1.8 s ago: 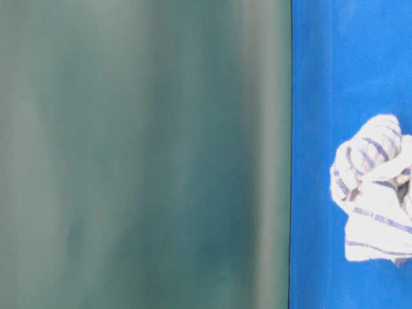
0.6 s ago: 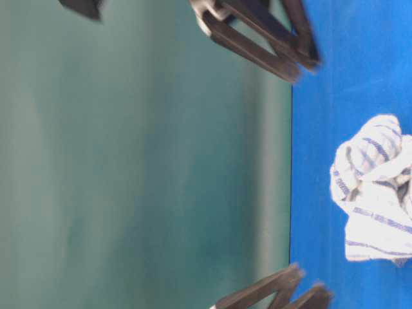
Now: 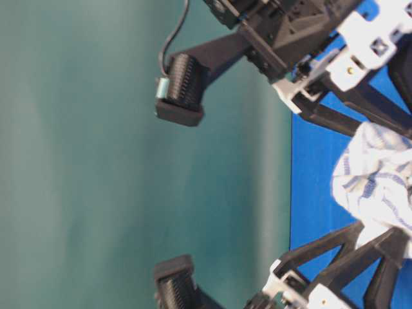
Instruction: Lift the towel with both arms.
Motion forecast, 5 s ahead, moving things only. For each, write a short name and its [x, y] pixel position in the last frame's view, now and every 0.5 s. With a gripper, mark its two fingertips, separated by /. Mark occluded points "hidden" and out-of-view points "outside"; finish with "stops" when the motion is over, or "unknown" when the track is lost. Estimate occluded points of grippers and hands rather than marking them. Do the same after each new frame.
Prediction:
white towel with blue stripes: [382, 190] [384, 198] [296, 197] [146, 181] [53, 177] [149, 174] [288, 171] [372, 169] [372, 169] [374, 169] [372, 166]
left gripper: [370, 222]/[406, 233] [380, 243]/[394, 243] [263, 238]/[269, 241] [119, 233]/[123, 237] [20, 238]/[24, 242] [8, 239]/[20, 241] [13, 238]/[37, 238] [97, 234]/[126, 234] [304, 227]/[330, 230] [361, 226]/[395, 225] [384, 221]/[396, 224]
right gripper: [389, 142]/[411, 133] [409, 149]/[411, 150] [281, 130]/[285, 131] [120, 103]/[125, 104] [35, 84]/[40, 84] [34, 82]/[40, 83] [49, 84]/[55, 84] [125, 89]/[136, 90] [298, 100]/[316, 100] [380, 110]/[395, 106] [404, 114]/[411, 114]

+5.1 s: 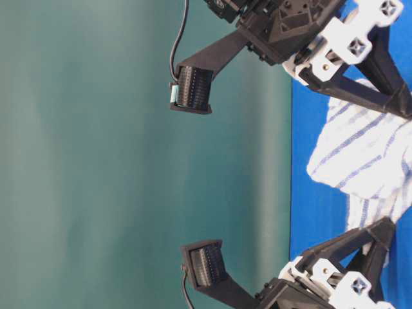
white towel with blue stripes: [371, 165] [331, 183] [209, 169] [87, 183] [59, 183] [168, 143] [277, 102] [362, 71] stops
left gripper: [388, 220]/[392, 224] [309, 229]/[313, 232] [153, 234]/[158, 237] outside outside outside outside [81, 225]/[102, 225] [267, 181]/[275, 184] [364, 156]/[371, 159] [382, 143]/[390, 146]
right gripper: [406, 115]/[411, 116] [330, 112]/[334, 111] [134, 87]/[139, 85] [8, 100]/[13, 98] outside outside outside [129, 55]/[136, 54] [283, 27]/[291, 24] [378, 17]/[388, 15] [398, 20]/[406, 18]

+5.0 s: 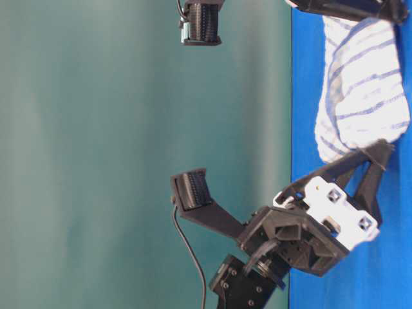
white towel with blue stripes: [362, 71] [360, 71] [314, 89] [224, 120] [99, 147] [42, 167] [55, 171] [285, 210] [377, 225] stops
left gripper: [382, 143]/[391, 146] [367, 144]/[372, 147] [279, 165]/[284, 168] [139, 200]/[144, 203] outside outside outside outside [137, 283]/[147, 286] outside outside
right gripper: [398, 20]/[406, 18] [392, 23]/[398, 21] [299, 44]/[304, 43] [145, 66]/[149, 65] outside outside outside outside [144, 98]/[151, 98] [245, 105]/[253, 104] [360, 116]/[368, 115]

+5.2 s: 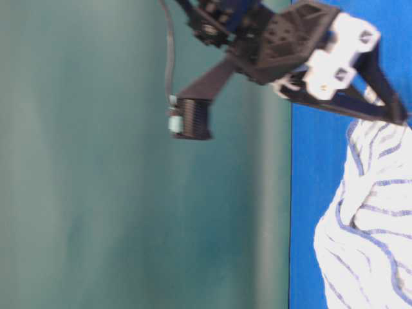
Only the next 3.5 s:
white towel with blue stripes: [377, 227] [377, 228] [367, 226] [289, 219] [135, 206] [55, 192] [126, 194] [367, 209]
right gripper: [399, 121]/[408, 120] [403, 134]/[410, 132] [364, 131]/[369, 129] [207, 128]/[212, 126] [63, 117]/[68, 115] outside outside outside

